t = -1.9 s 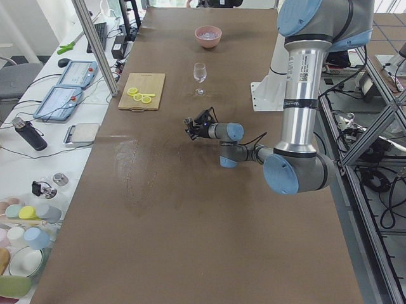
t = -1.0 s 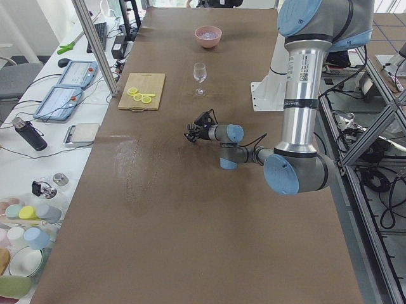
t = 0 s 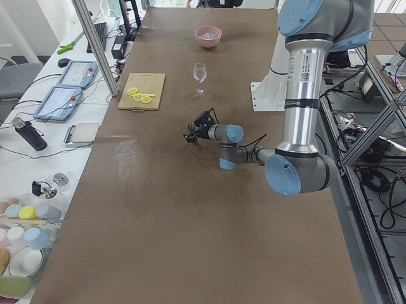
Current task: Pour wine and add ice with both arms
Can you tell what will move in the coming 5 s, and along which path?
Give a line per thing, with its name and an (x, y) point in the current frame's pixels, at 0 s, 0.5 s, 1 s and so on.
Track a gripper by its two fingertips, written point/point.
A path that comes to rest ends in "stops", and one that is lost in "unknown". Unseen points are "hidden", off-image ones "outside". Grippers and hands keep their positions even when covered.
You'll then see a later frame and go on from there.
robot's left gripper: (184, 135)/(194, 125) (183, 131)/(193, 121) (177, 126)/(189, 116) (170, 121)/(182, 111) (156, 138)/(168, 126) (151, 171)/(164, 157) (168, 204)/(175, 183) (171, 212)/(177, 191) stops
robot's right gripper: (203, 6)/(203, 1) (203, 6)/(203, 1) (203, 6)/(203, 1) (203, 6)/(203, 1) (203, 6)/(203, 1) (203, 6)/(203, 1) (203, 5)/(202, 0) (201, 9)/(200, 4) (199, 23)/(200, 17) (204, 31)/(205, 25) (205, 36)/(206, 31)

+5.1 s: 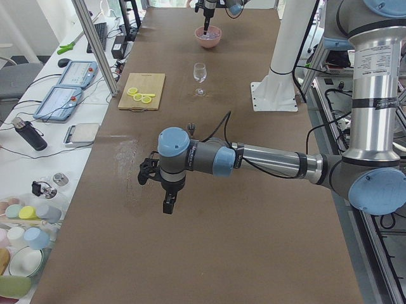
clear ice cube: (208, 35) (208, 35) (208, 35) (208, 35) (207, 34) (203, 35) (198, 38) (194, 41) (196, 52) (199, 60) (200, 64)
robot's right gripper: (205, 36)/(206, 31) (207, 37)/(208, 33) (208, 38)/(209, 34) (208, 38)/(209, 35) (208, 37)/(208, 35) (201, 34)/(201, 32) (193, 34)/(193, 32) (193, 41)/(194, 40) (198, 49)/(199, 48) (197, 63)/(200, 61) (199, 67)/(201, 65)

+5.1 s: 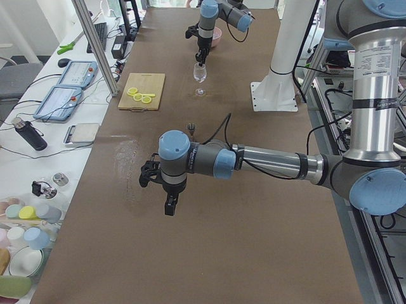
clear ice cube: (200, 65) (200, 65) (200, 70) (200, 76) stops
robot's left gripper: (171, 212)/(178, 191) (171, 212)/(178, 191) (171, 212)/(178, 191) (171, 212)/(178, 191) (172, 213)/(178, 192) (178, 216)/(183, 194) (187, 218)/(190, 196) (190, 221)/(193, 198) (193, 219)/(196, 196) (192, 216)/(195, 193) (192, 215)/(195, 193)
robot's right gripper: (199, 67)/(201, 64) (200, 65)/(202, 63) (199, 63)/(202, 61) (196, 63)/(203, 55) (194, 55)/(200, 47) (184, 35)/(187, 28) (185, 20)/(186, 13) (197, 8)/(196, 1) (210, 6)/outside (215, 9)/(214, 2) (215, 11)/(214, 5)

